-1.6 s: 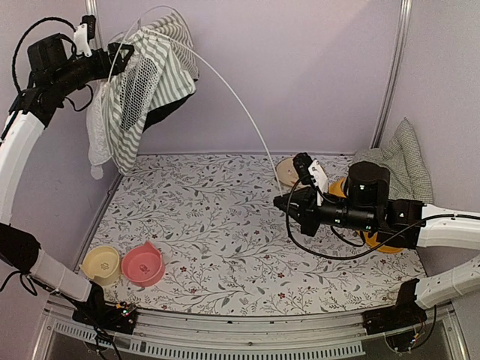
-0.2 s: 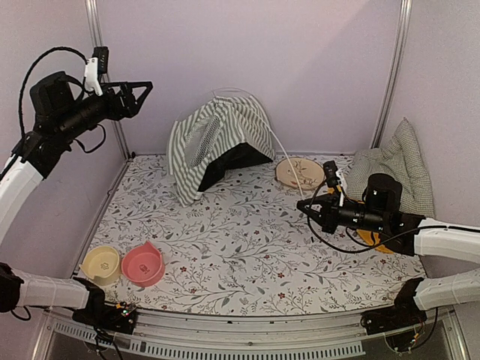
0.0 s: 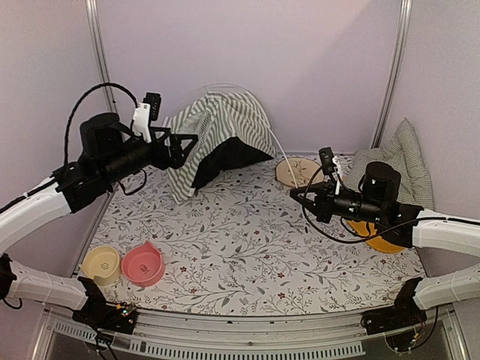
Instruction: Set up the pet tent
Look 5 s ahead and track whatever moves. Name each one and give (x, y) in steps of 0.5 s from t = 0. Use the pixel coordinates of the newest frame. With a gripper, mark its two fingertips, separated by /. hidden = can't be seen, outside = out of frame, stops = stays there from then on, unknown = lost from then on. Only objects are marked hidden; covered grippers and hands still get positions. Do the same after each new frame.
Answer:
green and white striped pet tent: (216, 141) (197, 137) (188, 136) (191, 137) (203, 149) (224, 176) (227, 167) (204, 110) (193, 114) (192, 139) (193, 148)
robot's left gripper: (170, 131)/(196, 137) (192, 152)/(222, 155) (182, 134)/(207, 128) (185, 133)/(211, 128) (196, 126)/(196, 126) (205, 140)/(205, 140) (216, 180)/(216, 180) (220, 72)/(220, 72) (227, 184)/(227, 184) (223, 196)/(223, 196) (229, 206)/(229, 206)
robot's right gripper: (290, 194)/(290, 194) (260, 192)/(260, 192) (251, 194)/(252, 194) (247, 191)/(247, 191) (243, 190)/(243, 190) (239, 156)/(239, 156) (236, 101)/(236, 101) (273, 113)/(273, 113) (245, 196)/(245, 196) (232, 184)/(232, 184) (221, 182)/(221, 182)

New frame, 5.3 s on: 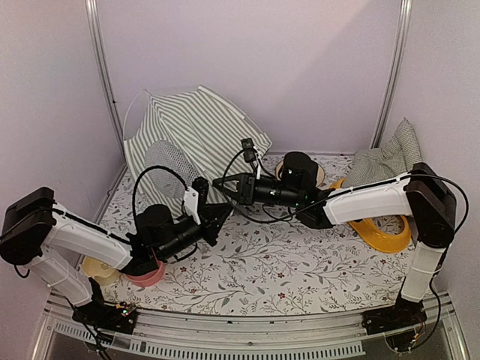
green and white striped pet tent: (193, 150) (194, 151) (202, 164) (211, 178) (212, 180) (212, 180) (211, 175) (210, 169) (207, 157) (204, 157) (200, 159)
robot's left gripper: (233, 209)/(233, 209) (228, 217)/(228, 217) (244, 236)/(244, 236) (248, 249)/(248, 249) (249, 251)/(249, 251) (249, 251)/(249, 251) (247, 252)/(247, 252) (243, 239)/(243, 239) (227, 228)/(227, 228) (225, 232)/(225, 232) (222, 234)/(222, 234)
robot's right gripper: (215, 181)/(215, 181) (222, 186)/(223, 186) (245, 223)/(246, 223) (252, 237)/(261, 232) (268, 269)/(279, 260) (271, 287)/(281, 280) (267, 275)/(267, 275) (246, 240)/(247, 240) (234, 213)/(235, 213) (228, 205)/(228, 205) (227, 197)/(228, 197)

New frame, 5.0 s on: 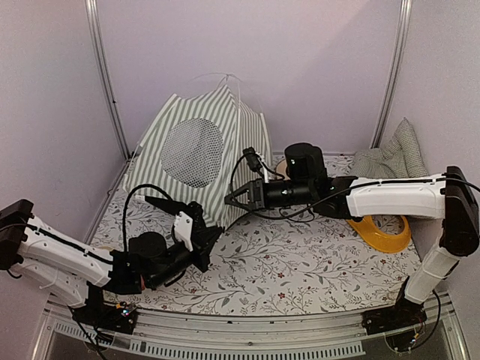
green and white striped pet tent: (200, 159) (194, 165) (192, 165) (191, 165) stops
robot's left gripper: (222, 234)/(222, 234) (228, 245)/(228, 245) (225, 245)/(225, 245) (223, 244)/(223, 244) (220, 242)/(220, 242) (213, 237)/(213, 237) (216, 235)/(216, 235) (221, 240)/(221, 240) stops
robot's right gripper: (227, 197)/(228, 197) (229, 196)/(229, 196) (230, 195)/(230, 195) (230, 195)/(230, 195) (227, 192)/(227, 192) (223, 189)/(223, 189) (218, 190)/(218, 190) (221, 193)/(221, 193) (231, 195)/(231, 195) stops

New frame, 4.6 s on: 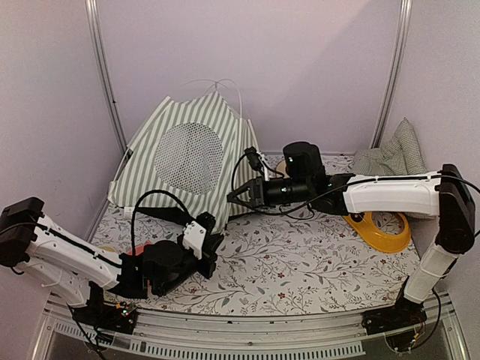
green and white striped pet tent: (189, 164) (188, 163) (188, 163) (187, 162) (187, 161) (186, 160) (186, 159) (187, 157) (187, 155) (187, 152) (194, 151)
robot's left gripper: (223, 241)/(223, 241) (220, 239)/(221, 239) (219, 239)/(219, 239) (219, 238)/(219, 238) (218, 234)/(218, 234) (217, 232)/(217, 232) (217, 229)/(217, 229) (216, 226)/(216, 226) (214, 224)/(214, 224) (212, 222)/(213, 222) (210, 217)/(217, 220)
robot's right gripper: (230, 195)/(230, 195) (228, 194)/(228, 194) (228, 194)/(228, 194) (225, 193)/(225, 193) (223, 191)/(223, 191) (222, 192)/(222, 192) (222, 190)/(223, 190) (219, 188)/(220, 188) (219, 187)/(219, 187) (218, 188)/(219, 188) (217, 193)/(217, 193)

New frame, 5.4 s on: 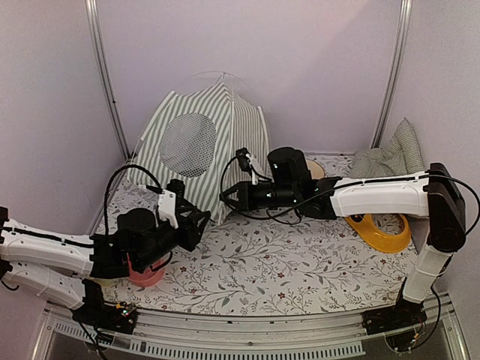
green and white striped pet tent: (201, 151) (202, 176) (212, 178) (223, 178) (243, 171) (239, 173) (239, 174) (239, 174) (240, 174) (209, 172) (179, 170)
robot's left gripper: (197, 209)/(209, 213) (148, 192)/(164, 187) (104, 168)/(117, 157) (158, 182)/(165, 177) (248, 220)/(257, 221) (157, 144)/(173, 139) (169, 121)/(179, 123) (179, 124)/(185, 128) (185, 129)/(190, 132) (176, 142)/(176, 142) (138, 150)/(138, 150)
robot's right gripper: (222, 197)/(222, 196) (247, 215)/(259, 211) (236, 222)/(248, 215) (221, 222)/(232, 217) (277, 187)/(289, 187) (296, 189)/(312, 190) (297, 191)/(313, 192) (299, 188)/(316, 188) (301, 180)/(324, 180) (312, 173)/(336, 175) (315, 169)/(341, 173)

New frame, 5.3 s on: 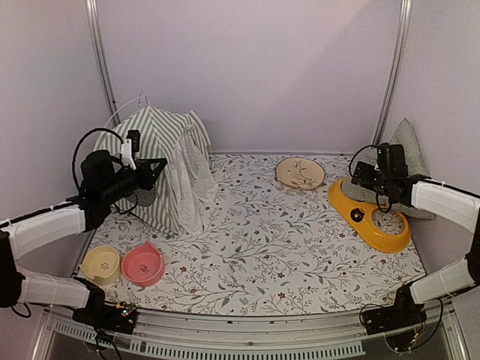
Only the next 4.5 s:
green and white striped pet tent: (157, 169) (175, 170) (195, 172) (201, 173) (192, 178) (185, 177) stops
green checked cushion: (393, 174) (391, 173) (389, 171) (374, 156) (307, 210) (290, 231) (293, 234) (301, 232) stops
robot's left gripper: (166, 162)/(166, 162) (169, 173)/(169, 173) (163, 160)/(166, 161) (129, 137)/(151, 135) (170, 148)/(187, 153) (215, 204)/(236, 211) (238, 218)/(264, 222) (264, 214)/(269, 216) (254, 219)/(268, 221) (240, 240)/(265, 244)
robot's right gripper: (353, 172)/(378, 181) (353, 184)/(377, 190) (361, 184)/(369, 186) (368, 149)/(368, 150) (294, 204)/(296, 204) (326, 188)/(353, 194) (320, 207)/(343, 213) (335, 197)/(336, 198) (337, 198)/(339, 198) (327, 198)/(328, 198)

